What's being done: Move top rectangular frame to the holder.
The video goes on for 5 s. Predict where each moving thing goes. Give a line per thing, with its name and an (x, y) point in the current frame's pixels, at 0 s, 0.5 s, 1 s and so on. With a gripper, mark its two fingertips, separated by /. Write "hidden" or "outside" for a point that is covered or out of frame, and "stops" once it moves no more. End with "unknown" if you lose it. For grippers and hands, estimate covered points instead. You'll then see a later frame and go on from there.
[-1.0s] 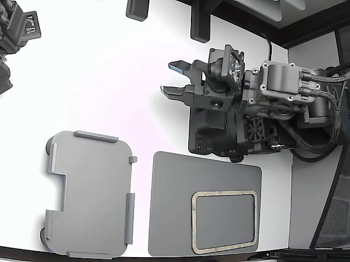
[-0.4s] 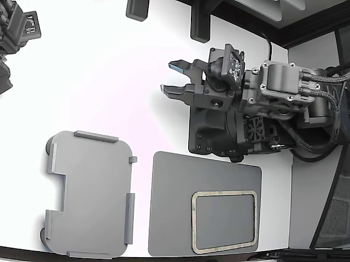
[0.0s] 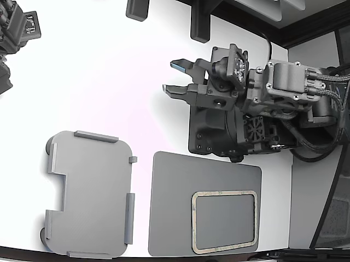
beige rectangular frame: (225, 222) (225, 222) (225, 222) (225, 222) (225, 222) (225, 222) (225, 222) (225, 222) (225, 223) (218, 232) (200, 254)
black robot gripper: (171, 64)/(164, 88) (163, 83)/(159, 113) (179, 137)/(176, 166) (199, 182)/(198, 209) (211, 192)/(212, 215) (212, 187)/(213, 208) (213, 185)/(214, 204) (215, 187)/(215, 201) (215, 189)/(215, 198) (212, 197)/(212, 201) (203, 211)/(203, 216)

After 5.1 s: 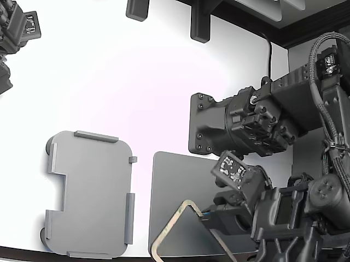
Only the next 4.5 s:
beige rectangular frame: (197, 258) (139, 233) (99, 210) (92, 197) (95, 196) (94, 195) (91, 194) stops
black robot gripper: (201, 214)/(201, 219) (158, 198)/(158, 204) (128, 183)/(127, 188) (122, 173)/(121, 179) (125, 172)/(123, 178) (125, 171)/(124, 177) (124, 171)/(123, 177) (143, 132)/(128, 144) (172, 68)/(161, 91) (171, 62)/(163, 87)

